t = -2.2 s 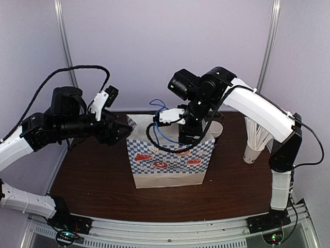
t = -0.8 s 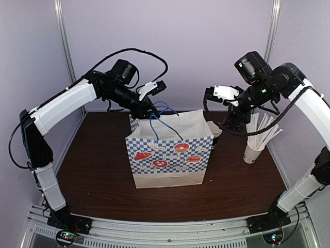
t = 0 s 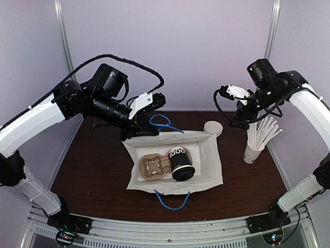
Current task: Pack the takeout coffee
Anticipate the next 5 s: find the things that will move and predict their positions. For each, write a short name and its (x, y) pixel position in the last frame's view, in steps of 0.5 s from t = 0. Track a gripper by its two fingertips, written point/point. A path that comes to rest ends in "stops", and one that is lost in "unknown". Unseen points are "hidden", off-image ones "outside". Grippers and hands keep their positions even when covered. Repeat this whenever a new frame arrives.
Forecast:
blue checkered paper bag: (174, 163) (168, 166) (170, 164) (172, 163) (173, 163) (170, 163) (169, 161) stops
black lidded coffee cup: (181, 164) (180, 180) (181, 175) (180, 168) hidden hidden hidden hidden hidden hidden hidden
brown cardboard cup carrier: (165, 164) (163, 179) (164, 176) (164, 169) (164, 167) (161, 161) (160, 162) (158, 162) (159, 162) (159, 161) (159, 159)
robot's left gripper: (157, 133)/(157, 133) (154, 134)/(154, 134) (158, 133)/(158, 133) (157, 132)/(157, 132) (159, 135)/(159, 135) (159, 136)/(159, 136) (159, 136)/(159, 136) (161, 138)/(161, 138) (163, 139)/(163, 139) (161, 139)/(161, 139) (159, 135)/(159, 135)
robot's right gripper: (230, 125)/(238, 107) (227, 123)/(233, 107) (197, 161)/(190, 142) (194, 185)/(186, 167) (189, 182)/(184, 170) (187, 176)/(183, 168) (180, 168)/(177, 158) (181, 166)/(178, 155) (179, 169)/(176, 160) (176, 167)/(174, 161) (178, 164)/(177, 162)

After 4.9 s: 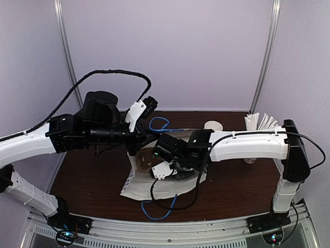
blue checkered paper bag: (166, 163) (170, 153) (165, 139) (159, 136) (157, 133) (158, 132) (159, 126) stops
black lidded coffee cup: hidden hidden (171, 153) (174, 121) (180, 144) (178, 188) (184, 186) (188, 187) stops
robot's left gripper: (160, 137)/(160, 137) (159, 135)/(159, 135) (146, 112)/(146, 112) (147, 106)/(147, 106) (145, 103)/(145, 103) (145, 103)/(145, 103) (142, 99)/(142, 99) stops
robot's right gripper: (177, 165)/(177, 164) (175, 156)/(175, 154) (174, 144)/(174, 143) (181, 102)/(181, 102) (194, 145)/(194, 145) (186, 173)/(187, 173) (191, 173)/(193, 171) (189, 172)/(193, 163) (192, 186)/(190, 167) (190, 191)/(186, 171) (189, 193)/(185, 174)

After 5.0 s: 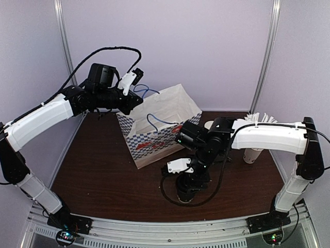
blue checkered paper bag: (158, 126) (158, 126) (161, 131) (170, 135) (176, 148) (185, 167) (191, 177) (188, 172) (189, 172) (192, 176) (192, 174)
black lidded coffee cup: (187, 188) (188, 187) (185, 140) (193, 111) (191, 138) (197, 164) (209, 181) (206, 176) (206, 178) hidden hidden
brown cardboard cup carrier: hidden hidden (161, 145) (167, 149) (169, 162) (177, 181) stops
robot's left gripper: (142, 101)/(142, 101) (142, 101)/(142, 101) (146, 102)/(146, 102) (149, 103)/(149, 103) (161, 120)/(161, 120) (168, 132)/(168, 133) (173, 125)/(183, 139) (139, 91)/(155, 102) (144, 106)/(157, 114) (157, 134)/(167, 139) (166, 138)/(174, 142)
robot's right gripper: (189, 193)/(185, 174) (189, 190)/(186, 174) (196, 141)/(194, 120) (207, 112)/(207, 90) (196, 148)/(194, 127) (206, 171)/(199, 151) (218, 186)/(208, 167) (213, 179)/(206, 159) (211, 187)/(204, 169) (211, 189)/(203, 170) (206, 185)/(199, 165)

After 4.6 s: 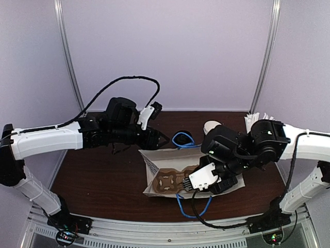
blue checkered paper bag: (192, 173) (192, 174) (194, 184) (194, 188) (194, 186) (192, 183) (191, 182) (189, 178) (184, 164) (179, 146) (178, 140)
brown cardboard cup carrier: (178, 180) (178, 180) (179, 182) (179, 184) (179, 184) (178, 181) (178, 179) (178, 176) (178, 167) hidden hidden
robot's left gripper: (159, 135)/(169, 141) (168, 140)/(175, 145) (175, 147)/(180, 153) (177, 152)/(182, 158) (177, 151)/(183, 158) (178, 151)/(183, 158) (177, 151)/(183, 157) (169, 146)/(175, 152) (149, 131)/(157, 137) (142, 133)/(150, 140) (139, 132)/(147, 139)
robot's right gripper: (208, 188)/(201, 169) (206, 185)/(199, 165) (211, 193)/(201, 175) (213, 196)/(203, 178) (207, 185)/(199, 167) (201, 187)/(194, 169) (199, 180)/(193, 162) (197, 178)/(191, 161) (194, 168)/(190, 151) (191, 156)/(190, 141) (191, 147)/(191, 136)

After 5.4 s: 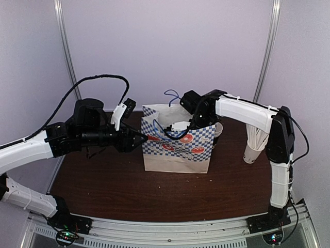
robot's left gripper: (139, 132)/(147, 138) (139, 132)/(147, 138) (139, 132)/(147, 138) (138, 136)/(145, 142) (132, 135)/(139, 140) (132, 135)/(139, 141) (133, 137)/(140, 143) (135, 130)/(144, 136) (136, 94)/(145, 97) (153, 104)/(162, 107) (152, 104)/(161, 107)
robot's right gripper: (190, 151)/(191, 138) (190, 149)/(193, 138) (190, 150)/(192, 138) (190, 150)/(193, 138) (190, 151)/(194, 139) (195, 152)/(201, 134) (196, 132)/(203, 112) (207, 114)/(215, 92) (239, 113)/(251, 97) (251, 120)/(264, 107) (264, 125)/(275, 118)

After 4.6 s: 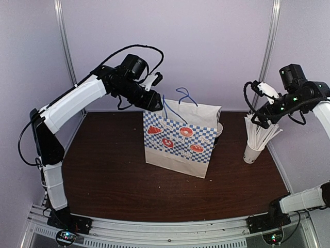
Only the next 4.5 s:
white wrapped straw: (261, 138) (261, 138) (260, 138) (262, 132) (264, 125) (248, 101) (224, 88) hidden hidden hidden
robot's left gripper: (153, 106)/(162, 109) (147, 102)/(157, 104) (138, 96)/(148, 99) (138, 97)/(148, 100) (137, 99)/(147, 102) (131, 99)/(141, 102) (115, 105)/(127, 109) (107, 112)/(119, 117) (99, 110)/(114, 116) (97, 108)/(111, 112)
robot's right gripper: (252, 121)/(266, 108) (266, 129)/(276, 123) (259, 138)/(266, 135) (259, 136)/(259, 136) (269, 115)/(270, 115) (268, 81)/(268, 81) (213, 83)/(213, 83) (172, 113)/(180, 99) (228, 80)/(241, 67) (247, 108)/(264, 102)

